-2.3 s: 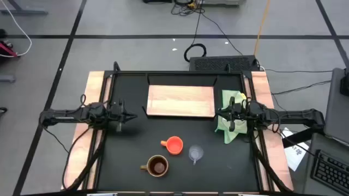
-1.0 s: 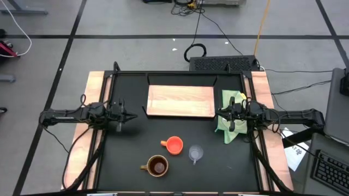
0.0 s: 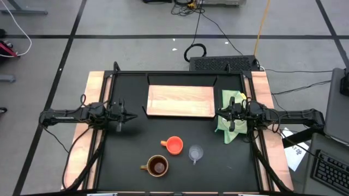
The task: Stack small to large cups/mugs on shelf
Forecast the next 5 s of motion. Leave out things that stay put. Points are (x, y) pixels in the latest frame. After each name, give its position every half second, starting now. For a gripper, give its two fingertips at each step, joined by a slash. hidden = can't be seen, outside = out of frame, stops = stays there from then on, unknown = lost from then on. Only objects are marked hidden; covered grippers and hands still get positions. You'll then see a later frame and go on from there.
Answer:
right gripper: (215, 112)/(215, 113) (215, 112)/(215, 113) (215, 111)/(215, 113) (216, 110)/(216, 111) (215, 111)/(215, 113) (209, 117)/(209, 118) (203, 122)/(203, 123) (198, 126)/(198, 127) (194, 130)/(194, 131) (193, 135)/(195, 136) (195, 139)/(200, 141)

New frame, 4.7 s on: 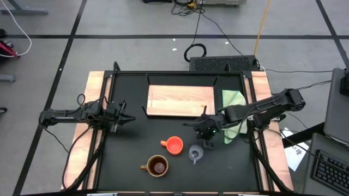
small clear plastic cup: (196, 154) (196, 154) (196, 154) (196, 154) (196, 154) (196, 153) (196, 151) (195, 147) (202, 142) (208, 140) (207, 138)
right gripper: (195, 137)/(197, 139) (196, 140)/(202, 143) (196, 141)/(203, 145) (196, 145)/(203, 149) (195, 148)/(202, 151) (196, 149)/(200, 151) (196, 146)/(199, 147) (195, 140)/(197, 142) (201, 133)/(202, 135) (207, 131)/(208, 133) (207, 129)/(208, 131)

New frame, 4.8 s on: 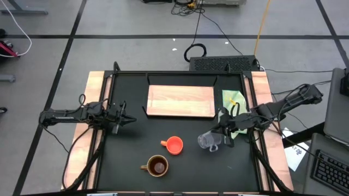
small clear plastic cup: (210, 140) (202, 136) (195, 132) (186, 124) (177, 115) (171, 109) (168, 105) (171, 103) stops
right gripper: (209, 131)/(210, 132) (202, 127)/(203, 128) (195, 123)/(196, 124) (186, 115)/(188, 116) (176, 106)/(178, 108) (170, 102)/(172, 103) (167, 99)/(170, 101) (170, 99)/(172, 100) (172, 99)/(174, 101) stops

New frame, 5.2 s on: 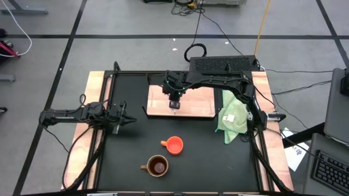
left gripper: (137, 120)/(137, 119) (137, 119)/(137, 118) (136, 116)/(136, 115) (132, 114)/(132, 113) (131, 115)/(131, 113) (131, 113)/(131, 112) (138, 110)/(138, 109) (158, 103)/(158, 102) (172, 96)/(173, 95) (173, 93)/(174, 92) (171, 94)/(172, 93)
right gripper: (169, 98)/(177, 100) (173, 96)/(179, 98) (176, 95)/(180, 97) (182, 104)/(184, 106) (201, 111)/(201, 112) (207, 124)/(208, 125) (210, 130)/(210, 131) stops

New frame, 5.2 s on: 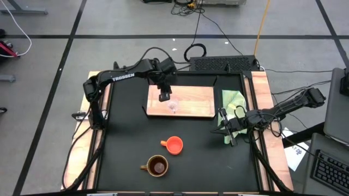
small clear plastic cup: (172, 105) (172, 105) (172, 105) (172, 105) (172, 105) (172, 105) (168, 105) (166, 103) (163, 100) (161, 101) (158, 103)
left gripper: (170, 94)/(171, 94) (167, 96)/(172, 96) (166, 98)/(172, 98) (164, 99)/(172, 99) (164, 101)/(171, 100) (163, 102)/(171, 101) (165, 102)/(167, 101) (163, 101)/(166, 100) (160, 97)/(163, 97) (158, 99)/(160, 98) (155, 100)/(157, 99)

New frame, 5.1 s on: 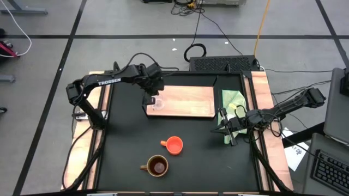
left gripper: (154, 100)/(156, 100) (154, 101)/(156, 100) (153, 101)/(157, 100) (152, 101)/(159, 100) (152, 101)/(160, 99) (153, 104)/(160, 102) (154, 102)/(157, 100) (147, 105)/(148, 104) (143, 107)/(143, 106) (142, 108)/(142, 107) (140, 109)/(140, 108)

